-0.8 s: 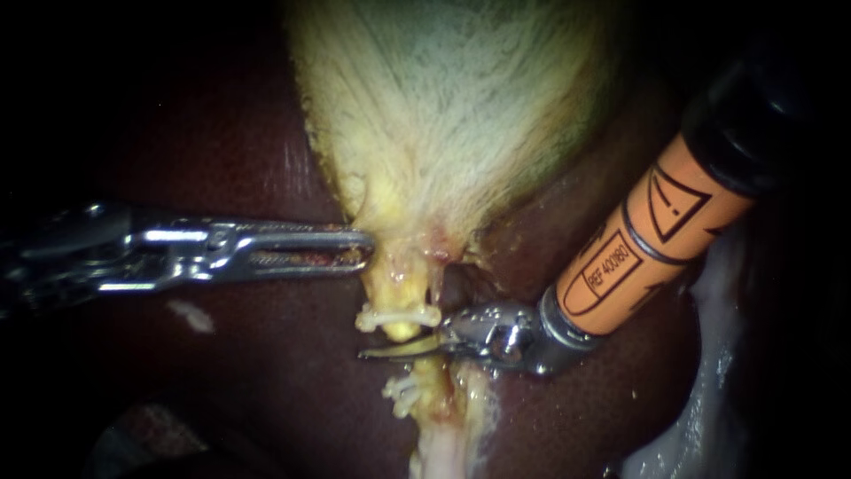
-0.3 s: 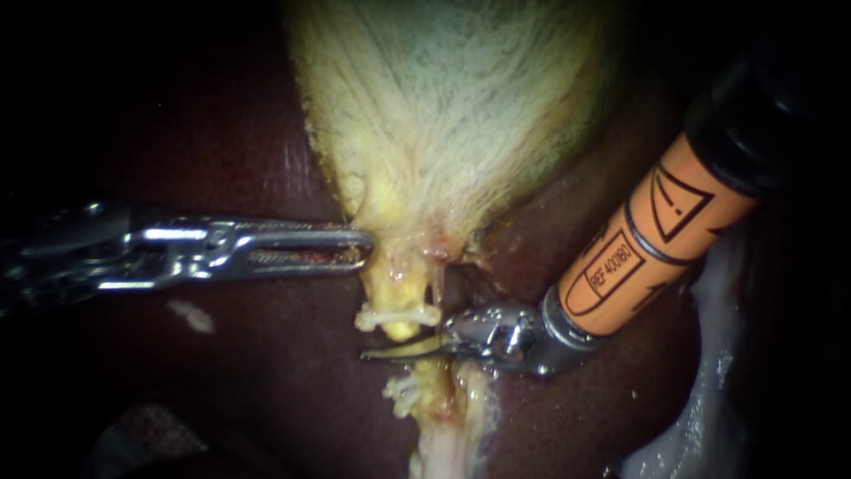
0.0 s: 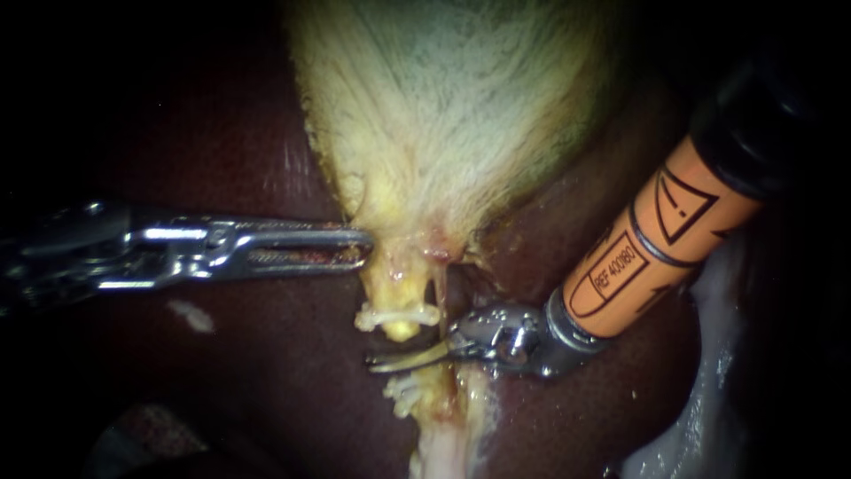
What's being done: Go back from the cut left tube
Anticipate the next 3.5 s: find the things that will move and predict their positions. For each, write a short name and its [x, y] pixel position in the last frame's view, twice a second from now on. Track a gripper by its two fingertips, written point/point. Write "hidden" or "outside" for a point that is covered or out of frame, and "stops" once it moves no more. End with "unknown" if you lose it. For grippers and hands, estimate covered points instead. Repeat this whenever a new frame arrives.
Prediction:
left gripper: [374, 237]/[368, 263] [374, 237]/[368, 262] [373, 236]/[367, 262] [371, 234]/[366, 261] [370, 234]/[365, 261] [373, 235]/[368, 262] [394, 245]/[387, 270] [407, 254]/[399, 281]
right gripper: [366, 357]/[367, 369] [366, 351]/[371, 383] [386, 351]/[393, 403] [447, 332]/[457, 398] [511, 269]/[525, 342] [529, 253]/[544, 329] stops

